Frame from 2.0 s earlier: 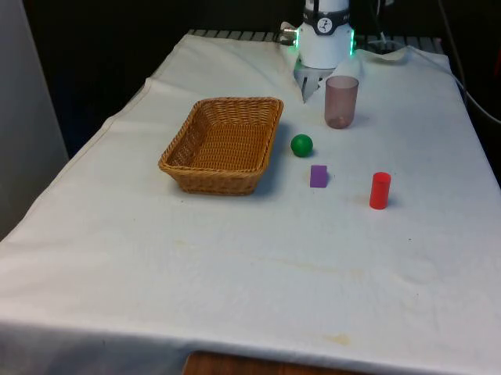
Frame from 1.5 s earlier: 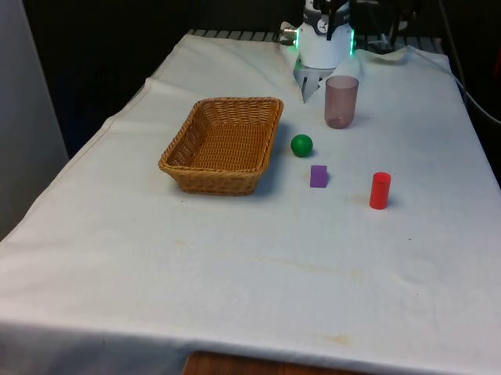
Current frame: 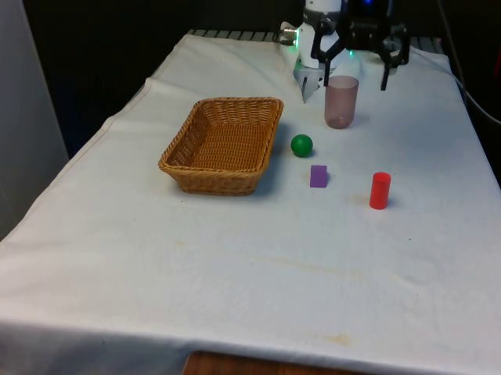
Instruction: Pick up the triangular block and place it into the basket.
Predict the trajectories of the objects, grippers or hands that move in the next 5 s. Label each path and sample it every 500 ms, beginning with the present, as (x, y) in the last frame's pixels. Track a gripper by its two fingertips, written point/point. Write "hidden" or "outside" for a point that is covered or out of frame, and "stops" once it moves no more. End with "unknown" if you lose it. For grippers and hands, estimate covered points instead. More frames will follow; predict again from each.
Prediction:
purple triangular block: (319, 176) (319, 176) (319, 176) (319, 176) (319, 176) (319, 176) (319, 176) (319, 176) (322, 176) (329, 165) (333, 137)
black two-finger gripper: (326, 85)/(383, 89) (322, 99)/(377, 104) (318, 114)/(372, 118) (311, 131)/(363, 136) (300, 144)/(351, 151) (293, 155)/(343, 163) (289, 166)/(339, 173) (301, 171)/(341, 177) (312, 174)/(340, 179) (318, 165)/(338, 168) (323, 138)/(344, 140)

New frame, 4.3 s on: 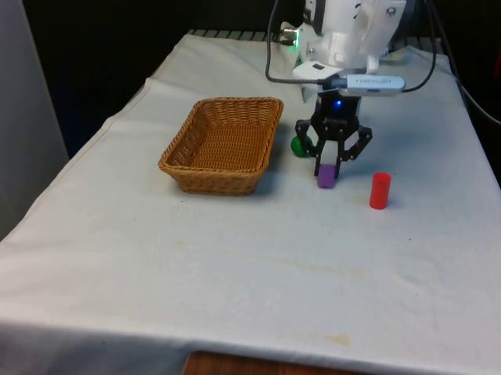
purple triangular block: (326, 176) (332, 148) (335, 119) (335, 89) (317, 69) (291, 69) (265, 83) (235, 104) (214, 131) (210, 140) (206, 148)
black two-finger gripper: (316, 175)/(336, 178) (321, 149)/(342, 152) (325, 120)/(346, 123) (324, 91)/(346, 92) (307, 71)/(328, 73) (281, 71)/(302, 73) (255, 84)/(276, 86) (227, 105)/(245, 107) (207, 131)/(225, 135) (202, 133)/(231, 139) (197, 135)/(238, 143)

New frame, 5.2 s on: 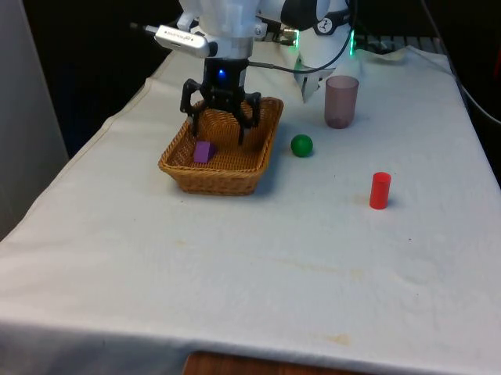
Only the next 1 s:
black two-finger gripper: (195, 136)/(240, 145) (194, 125)/(241, 133) (193, 116)/(242, 123)

